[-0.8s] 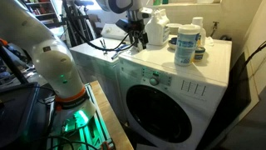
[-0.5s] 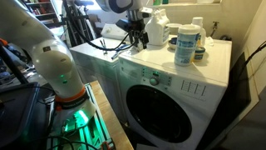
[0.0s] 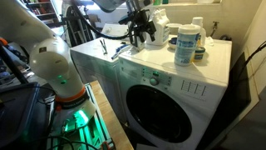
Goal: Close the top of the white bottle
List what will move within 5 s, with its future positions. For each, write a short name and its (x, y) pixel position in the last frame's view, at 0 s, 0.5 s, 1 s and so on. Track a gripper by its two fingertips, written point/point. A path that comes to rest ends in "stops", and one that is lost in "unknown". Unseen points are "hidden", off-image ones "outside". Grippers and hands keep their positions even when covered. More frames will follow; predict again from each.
white flip lid of wipes bottle: (174, 26) (174, 26) (174, 26) (174, 26) (174, 25) (176, 21) (176, 19) (175, 21) (174, 24) stops
gripper: (153, 41)/(144, 43) (163, 26)/(153, 35) (170, 17)/(161, 29) (173, 16)/(164, 27) (176, 14)/(167, 25) (178, 8)/(169, 20) (181, 1)/(171, 14) (184, 3)/(174, 15) (180, 12)/(170, 21) (174, 20)/(164, 28) (175, 17)/(165, 26)

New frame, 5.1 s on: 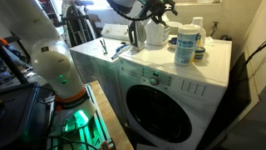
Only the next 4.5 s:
white flip lid of wipes bottle: (174, 25) (175, 21) (178, 18) (182, 16) (187, 17) (189, 24) (189, 27) stops
gripper: (177, 15)/(167, 25) (182, 9)/(171, 21) (187, 6)/(176, 19) outside/(180, 13) outside/(184, 13) (198, 7)/(186, 19) (199, 15)/(187, 24) (199, 21)/(187, 26) (197, 22)/(186, 25) (188, 15)/(179, 15)

